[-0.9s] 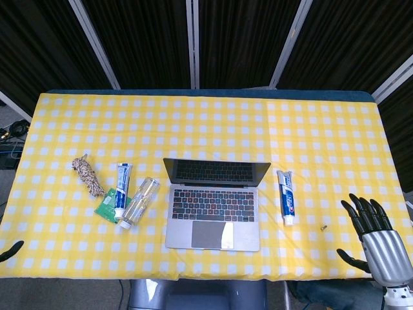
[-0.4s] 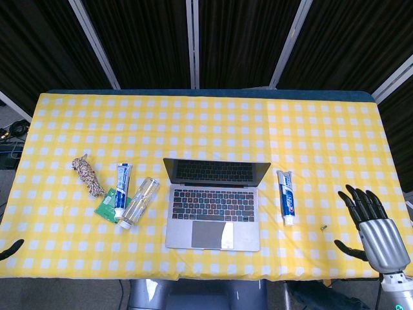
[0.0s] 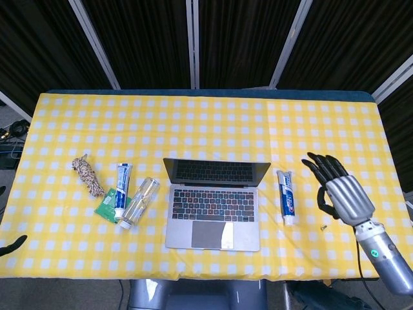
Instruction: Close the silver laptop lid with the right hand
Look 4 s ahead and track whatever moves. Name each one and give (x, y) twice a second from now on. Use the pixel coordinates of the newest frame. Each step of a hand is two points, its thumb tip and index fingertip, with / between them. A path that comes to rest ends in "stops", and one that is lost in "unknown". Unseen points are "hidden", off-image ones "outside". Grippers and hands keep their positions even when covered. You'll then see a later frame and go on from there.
silver laptop: (214, 203) (214, 203) (214, 203) (214, 210) (213, 216) stops
left robot hand: (26, 236)/(5, 187) (28, 233)/(8, 183) (29, 232)/(10, 183) (30, 232)/(12, 183) stops
right robot hand: (322, 188)/(302, 160) (274, 167)/(250, 145) (261, 168)/(238, 153) (258, 178)/(234, 170) (249, 209)/(225, 202) (242, 240)/(218, 234) (244, 240)/(224, 239) (247, 237)/(228, 234) (249, 231)/(227, 222)

